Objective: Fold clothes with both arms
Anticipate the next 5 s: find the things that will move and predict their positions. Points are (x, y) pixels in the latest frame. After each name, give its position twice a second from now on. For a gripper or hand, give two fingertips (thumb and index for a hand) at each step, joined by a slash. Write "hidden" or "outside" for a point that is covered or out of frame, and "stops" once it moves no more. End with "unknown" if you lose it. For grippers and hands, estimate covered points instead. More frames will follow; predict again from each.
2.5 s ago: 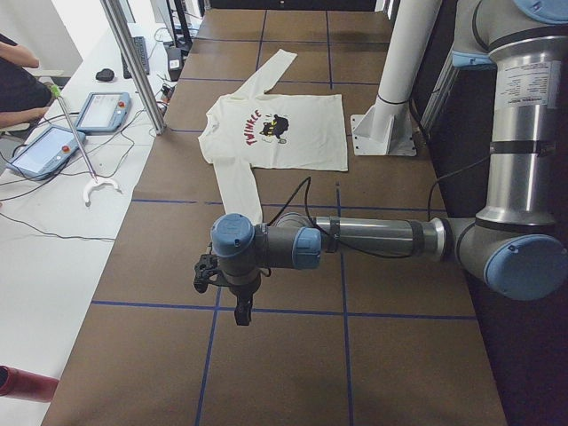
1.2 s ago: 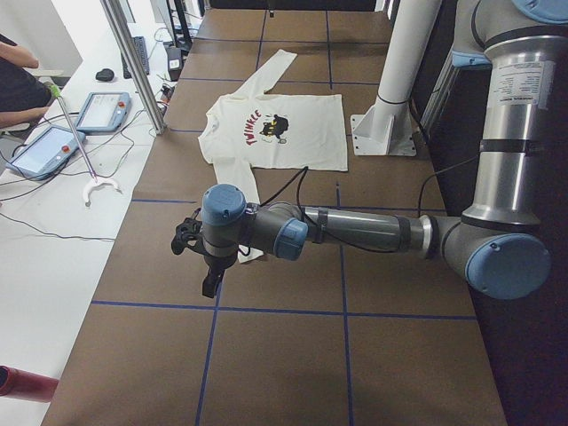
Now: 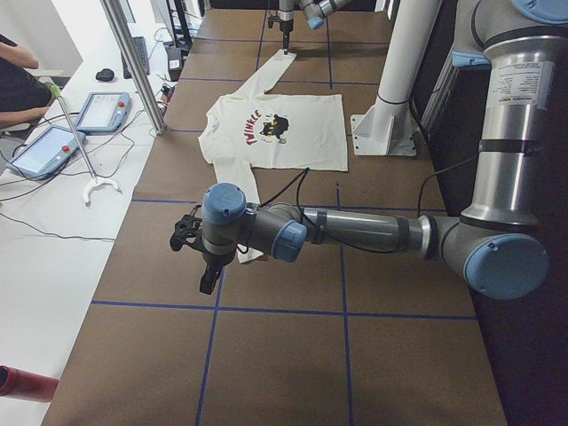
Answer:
robot's right gripper: (285, 54)/(286, 47) (290, 56)/(290, 49) (289, 57)/(290, 51) (289, 56)/(289, 52) (289, 55)/(289, 53) (288, 54)/(288, 54) (283, 50)/(283, 50) (257, 54)/(257, 54) (224, 62)/(225, 62) (229, 106)/(229, 106) (242, 126)/(242, 126)

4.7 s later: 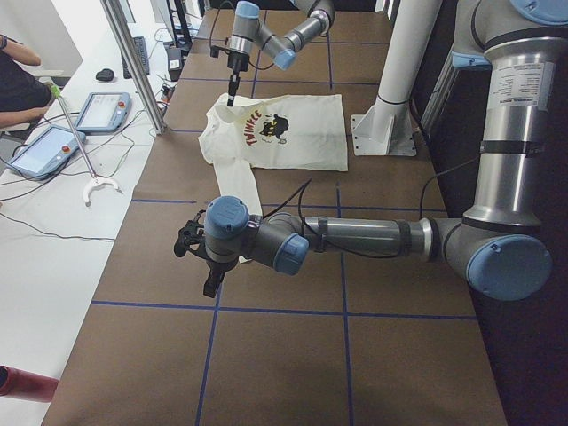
robot's left gripper: (214, 290)/(227, 261) (214, 290)/(227, 261) (214, 292)/(227, 262) (218, 274)/(225, 247) (241, 261)/(238, 237) (250, 261)/(244, 238) (252, 263)/(246, 241) (253, 265)/(247, 243) (254, 263)/(249, 244) (252, 257)/(250, 250) (251, 247)/(250, 246)
robot's right gripper: (235, 116)/(235, 116) (243, 128)/(243, 128) (248, 138)/(247, 135) (243, 111)/(246, 101) (250, 68)/(251, 57) (255, 53)/(255, 43) stops

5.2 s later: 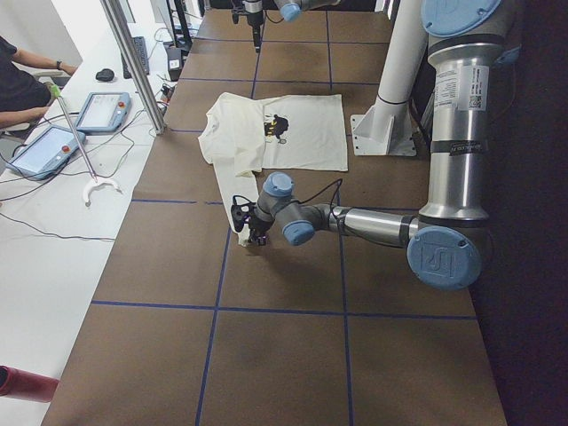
cream long-sleeved shirt: (269, 139) (270, 137) (271, 134) (271, 131) stops
robot's left gripper: (250, 234)/(250, 233) (238, 173)/(238, 172) (240, 128)/(240, 128) (251, 91)/(251, 90) (243, 72)/(243, 71) (232, 66)/(232, 65) (244, 75)/(244, 74) (260, 88)/(253, 80) (267, 102)/(257, 86) (273, 123)/(266, 106) (284, 124)/(280, 105)
robot's right gripper: (259, 52)/(259, 42) (270, 49)/(270, 39) (275, 46)/(274, 37) (275, 47)/(275, 38) (275, 47)/(275, 38) (275, 47)/(275, 38) (275, 48)/(275, 39) (272, 49)/(272, 40) (270, 55)/(271, 47) (282, 73)/(284, 65) (317, 91)/(320, 84)

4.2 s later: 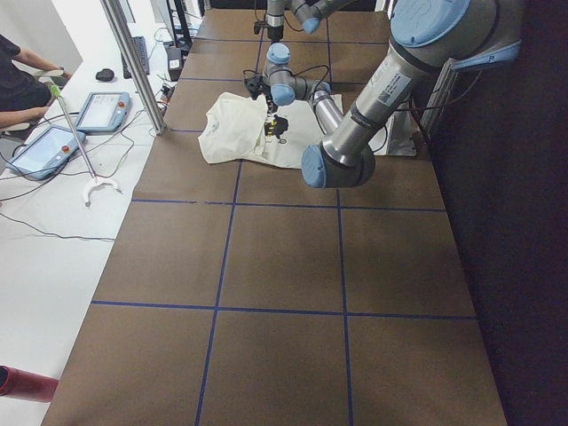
human hand on the right: (65, 78)/(72, 77) outside outside outside outside outside outside (20, 39)/(22, 50) outside outside outside
robot's left gripper: (268, 112)/(259, 96) (280, 125)/(275, 107) (284, 123)/(280, 104) (284, 123)/(280, 104) (284, 122)/(280, 103) (284, 122)/(280, 103) (285, 123)/(281, 105) (301, 135)/(294, 117) (337, 154)/(328, 140) (345, 169)/(337, 157) (348, 173)/(340, 162)
robot's right gripper: (273, 64)/(275, 57) (298, 82)/(301, 74) (328, 97)/(331, 89) (333, 100)/(336, 92) (333, 100)/(336, 91) (334, 100)/(336, 94) (335, 98)/(335, 97) (335, 95)/(335, 95) stops

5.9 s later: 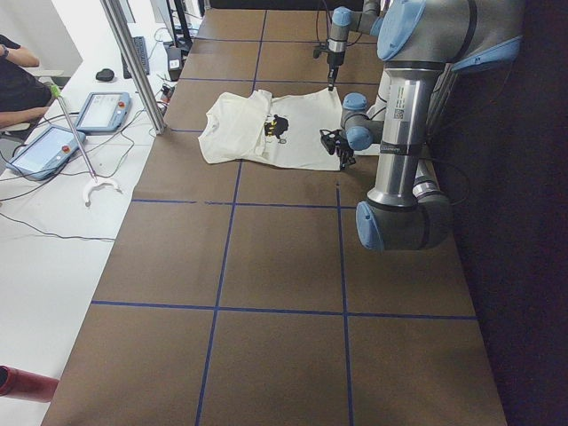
cream long-sleeved shirt: (272, 129) (284, 127) (296, 125) (308, 123) (298, 124) (289, 125) (281, 126) (278, 128) stops
robot's left gripper: (343, 169)/(341, 167) (343, 162)/(342, 162) (359, 145)/(358, 144) (379, 132)/(379, 132) (358, 127)/(358, 127) (316, 128)/(316, 128) (276, 135)/(276, 135) (255, 146)/(255, 145) (253, 145)/(253, 145) (253, 149)/(248, 139) (253, 150)/(245, 134)
robot's right gripper: (330, 90)/(330, 90) (332, 88)/(332, 88) (349, 75)/(349, 75) (363, 63)/(363, 63) (335, 67)/(336, 67) (303, 62)/(303, 62) (274, 66)/(274, 66) (259, 76)/(260, 76) (257, 80)/(258, 80) (255, 81)/(260, 78) (274, 76)/(280, 70)

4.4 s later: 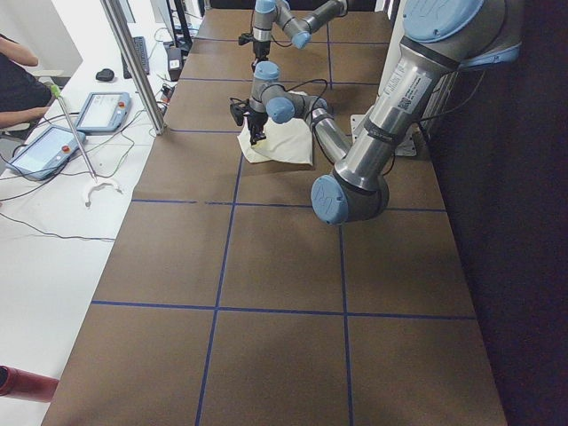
cream long-sleeved shirt: (277, 129) (277, 129) (277, 130) (277, 130) (277, 130) (277, 130) (277, 130) (282, 126) (295, 119) (301, 117) (305, 117)
black computer mouse: (105, 75) (105, 75) (105, 75) (105, 75) (105, 75) (105, 75) (105, 75) (105, 75) (105, 75) (99, 72) (91, 70)
human hand on the right: outside outside (73, 73)/(78, 69) (70, 75)/(76, 72) (64, 79)/(71, 77) (62, 81)/(69, 79) (63, 81)/(70, 79) (69, 77)/(76, 76) (91, 76)/(98, 72) (92, 74)/(98, 70) (86, 72)/(92, 68)
human hand on the left: outside outside outside outside outside outside outside (54, 92)/(61, 93) (88, 75)/(97, 81) (93, 70)/(101, 77) (88, 69)/(97, 76)
robot's left gripper: (252, 146)/(250, 142) (253, 151)/(245, 135) (254, 148)/(245, 132) (253, 149)/(245, 133) (253, 148)/(245, 132) (253, 149)/(245, 133) (253, 150)/(245, 134) (253, 150)/(245, 135) (253, 149)/(245, 133) (259, 146)/(251, 130) (296, 150)/(287, 136)
robot's right gripper: (256, 82)/(259, 79) (266, 76)/(273, 71) (293, 87)/(297, 80) (305, 100)/(308, 92) (304, 100)/(307, 93) (305, 97)/(307, 93) (307, 94)/(307, 94) (315, 91)/(315, 91) (341, 89)/(341, 89) (352, 88)/(352, 86) (324, 77)/(327, 73)

